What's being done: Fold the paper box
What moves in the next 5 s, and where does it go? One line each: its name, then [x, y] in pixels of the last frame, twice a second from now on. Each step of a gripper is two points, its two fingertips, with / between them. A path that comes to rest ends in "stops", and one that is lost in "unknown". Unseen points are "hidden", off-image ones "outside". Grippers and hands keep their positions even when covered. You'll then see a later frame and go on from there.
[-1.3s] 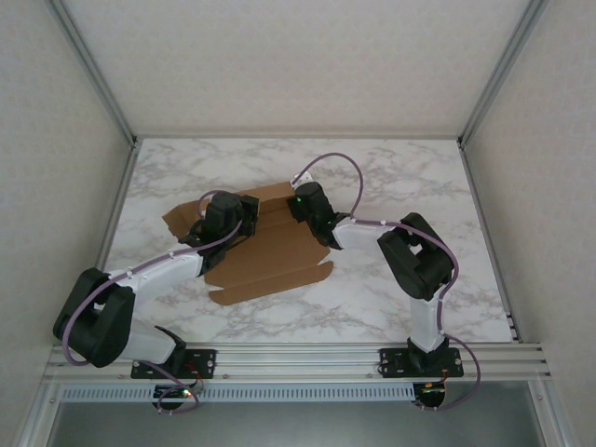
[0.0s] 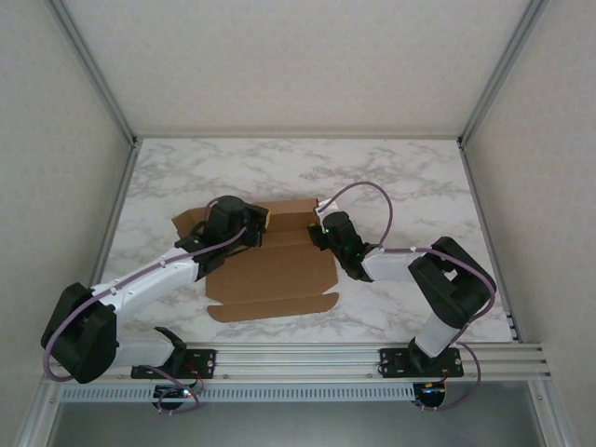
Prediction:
robot's left gripper: [267, 212]/[267, 212] [266, 212]/[266, 212] [266, 213]/[266, 213] [267, 214]/[267, 214] [268, 213]/[268, 213] [269, 212]/[269, 211] [270, 215]/[271, 211] [259, 218]/[268, 196] [222, 207]/[243, 196] [188, 209]/[208, 195] [201, 230]/[218, 216]
robot's right gripper: [315, 224]/[331, 217] [315, 219]/[322, 217] [313, 220]/[329, 216] [311, 219]/[325, 213] [313, 207]/[318, 205] [311, 205]/[323, 202] [305, 223]/[331, 208] [316, 197]/[336, 189] [308, 183]/[333, 178] [308, 197]/[331, 195] [309, 202]/[325, 202]

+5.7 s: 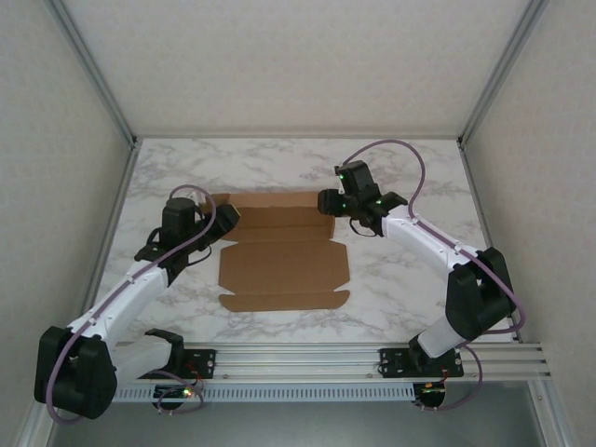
brown cardboard box: [280, 250] [280, 250] [279, 250] [279, 250] [277, 250] [283, 250] [294, 252] stops
robot's left gripper: [221, 222]/[234, 212] [218, 203]/[234, 192] [232, 201]/[242, 193] [235, 208]/[239, 201] [235, 203]/[236, 200] [241, 202]/[241, 201] [252, 212]/[253, 206] [222, 213]/[231, 205] [231, 246]/[239, 242] [230, 235]/[244, 228] [228, 236]/[243, 227]

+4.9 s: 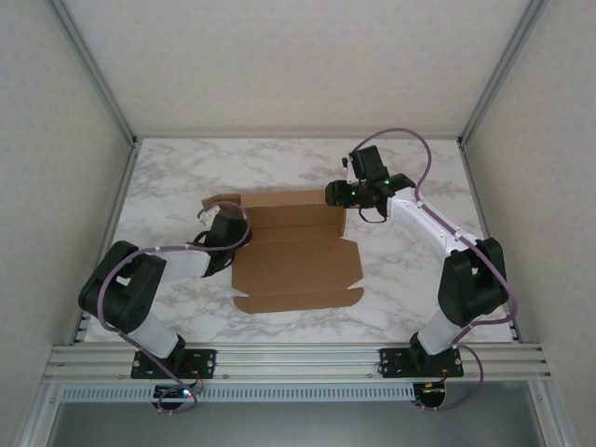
brown cardboard box: [292, 250] [291, 250] [290, 250] [291, 249] [292, 247] [292, 247] [293, 247] [294, 247] [295, 248] [299, 249] [304, 251]
robot's left gripper: [226, 236]/[241, 227] [234, 234]/[247, 226] [246, 230]/[258, 224] [253, 229]/[265, 223] [247, 219]/[261, 213] [234, 216]/[245, 212] [171, 192]/[181, 180] [209, 213]/[218, 204] [225, 214]/[236, 207] [229, 217]/[243, 212] [230, 226]/[246, 223]

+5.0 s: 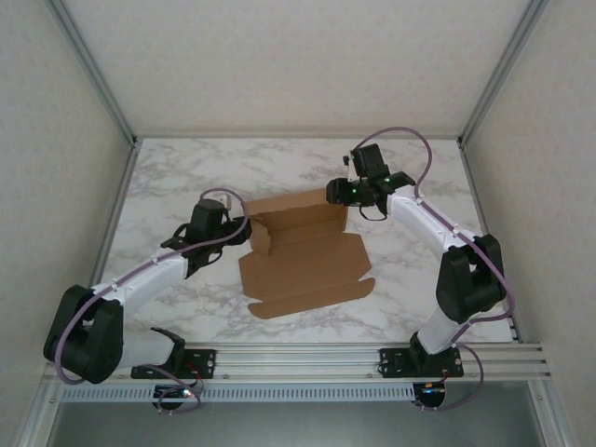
brown cardboard box: [304, 251] [309, 254] [311, 253] [310, 240] [309, 237] [308, 237] [307, 237] [305, 236] [301, 235] [296, 235] [300, 225]
robot's left gripper: [230, 225]/[246, 223] [232, 231]/[250, 231] [232, 231]/[251, 232] [236, 210]/[257, 210] [239, 203]/[259, 207] [242, 211]/[263, 217] [246, 202]/[266, 207] [253, 201]/[264, 204] [252, 198]/[254, 198] stops
robot's right gripper: [331, 195]/[346, 196] [331, 193]/[347, 194] [333, 190]/[348, 192] [351, 188]/[364, 194] [347, 187]/[360, 193] [346, 188]/[359, 194] [345, 189]/[358, 194] [343, 189]/[356, 194] [340, 191]/[352, 198] [336, 194]/[347, 203] [334, 201]/[347, 211]

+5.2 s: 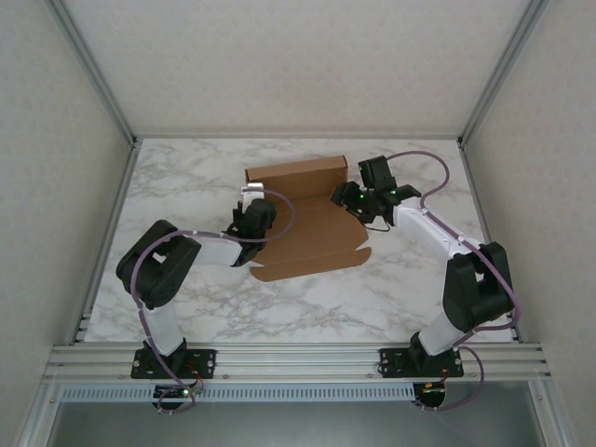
brown cardboard box: [304, 218] [304, 218] [304, 218] [303, 218] [300, 217] [297, 215] [299, 215] [299, 216] [299, 216] [294, 197] [291, 194]
robot's left gripper: [247, 201]/[255, 200] [239, 199]/[255, 198] [246, 192]/[261, 192] [248, 191]/[257, 190] [249, 186]/[251, 186] [240, 197]/[256, 195] [231, 185]/[249, 181] [240, 197]/[246, 194] [256, 244]/[262, 241] [249, 224]/[254, 220] [248, 220]/[252, 217]
robot's right gripper: [336, 199]/[350, 209] [342, 185]/[366, 198] [347, 171]/[372, 183] [339, 162]/[359, 174] [331, 162]/[347, 172] [332, 165]/[351, 176] [341, 164]/[364, 173] [354, 151]/[374, 163] [363, 200]/[378, 209] [366, 217]/[368, 218] [354, 210]/[354, 210]

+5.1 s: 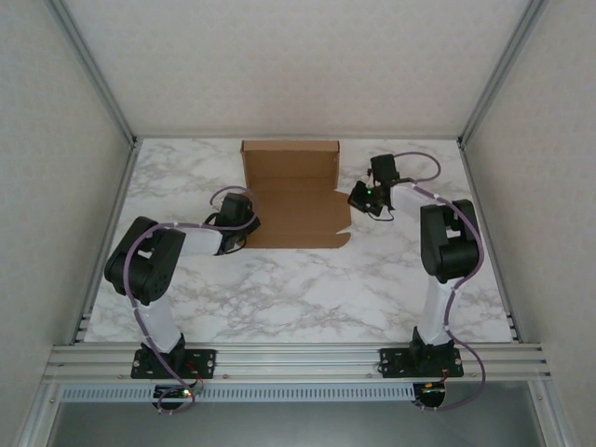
brown cardboard box: [291, 194] [291, 194] [297, 205] [295, 208] [294, 209] [296, 204] [299, 191] [304, 187] [306, 189] [303, 189] [300, 189]
robot's left gripper: [247, 221]/[252, 218] [248, 221]/[252, 218] [252, 199]/[257, 196] [248, 191]/[257, 185] [237, 177]/[247, 170] [226, 180]/[237, 173] [222, 160]/[233, 151] [197, 130]/[211, 120] [188, 156]/[204, 146] [181, 182]/[198, 171] [186, 194]/[204, 184]
robot's right gripper: [351, 203]/[351, 203] [345, 211]/[345, 211] [336, 241]/[336, 241] [306, 245]/[321, 244] [323, 184]/[347, 178] [332, 185]/[344, 180] [348, 188]/[359, 186] [316, 241]/[335, 242] [319, 234]/[334, 234] [282, 248]/[292, 246] [308, 220]/[323, 219]

